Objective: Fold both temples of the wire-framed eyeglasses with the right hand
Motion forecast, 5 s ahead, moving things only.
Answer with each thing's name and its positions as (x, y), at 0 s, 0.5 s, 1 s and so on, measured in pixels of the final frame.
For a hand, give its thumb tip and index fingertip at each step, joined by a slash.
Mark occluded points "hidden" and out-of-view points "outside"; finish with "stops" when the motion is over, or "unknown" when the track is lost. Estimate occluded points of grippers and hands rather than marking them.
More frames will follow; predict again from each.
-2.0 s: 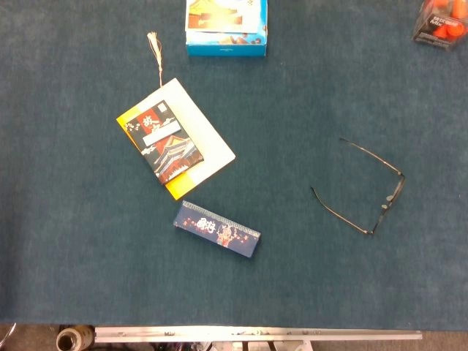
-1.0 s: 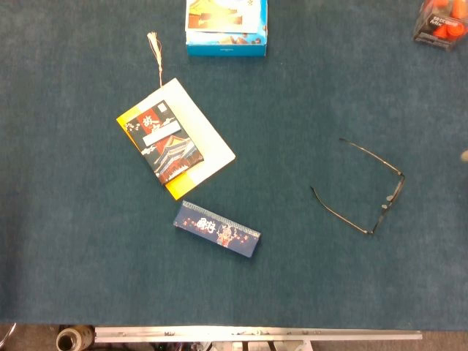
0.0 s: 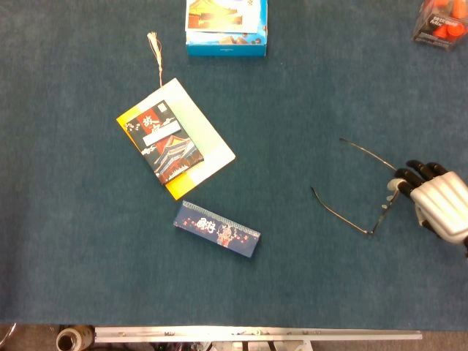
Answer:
wire-framed eyeglasses: (368, 190) (368, 190) (368, 191) (374, 195) (387, 202) (411, 216) (410, 212) (407, 215) (404, 225) (403, 232) (403, 233)
five-fingered robot hand: (417, 200)/(389, 188) (402, 205)/(381, 199) (397, 211)/(377, 207) (402, 215)/(385, 214) (412, 220)/(396, 221) (420, 224)/(404, 225) (417, 227)/(396, 226) (410, 235)/(377, 225) (411, 238)/(375, 224) (412, 238)/(376, 224) (407, 239)/(370, 221)

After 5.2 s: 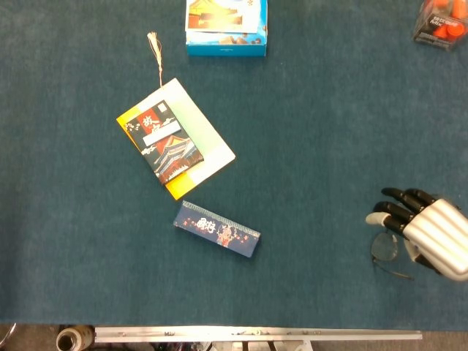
five-fingered robot hand: (405, 240)/(366, 219) (409, 222)/(380, 199) (443, 202)/(418, 169) (459, 193)/(437, 158) outside (467, 184)/(461, 149) (467, 185)/(454, 150) (459, 189)/(436, 154) (444, 194)/(419, 160) (431, 200)/(405, 168) (422, 206)/(396, 174)

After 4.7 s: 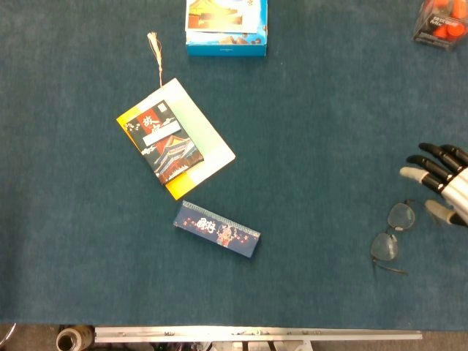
five-fingered robot hand: (426, 203)/(400, 171) (419, 208)/(393, 176) (423, 212)/(397, 180) (431, 214)/(406, 180) (433, 207)/(408, 173) (423, 196)/(400, 162) (413, 201)/(389, 168) (403, 207)/(380, 174) (396, 213)/(372, 182) (397, 217)/(372, 185) (398, 218)/(373, 187)

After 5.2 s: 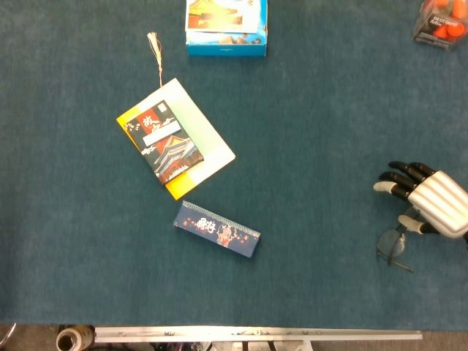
five-fingered robot hand: (399, 218)/(374, 187) (400, 213)/(375, 181) (388, 228)/(360, 198) (374, 251)/(342, 224) (370, 263)/(337, 238) (374, 269)/(339, 245) (380, 257)/(347, 237) (387, 250)/(357, 229) (399, 243)/(369, 223) (409, 232)/(381, 212) (416, 221)/(389, 200)

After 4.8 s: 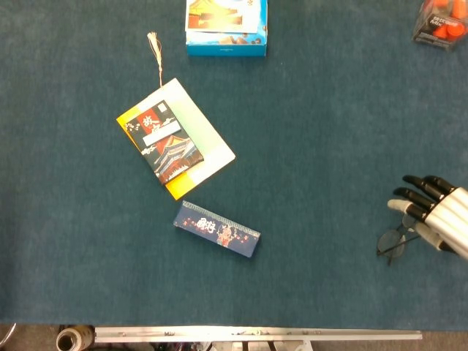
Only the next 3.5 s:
five-fingered robot hand: (415, 225)/(388, 204) (416, 216)/(389, 194) (421, 218)/(396, 197) (426, 218)/(401, 197) (429, 216)/(404, 195) (432, 197)/(407, 172) outside outside

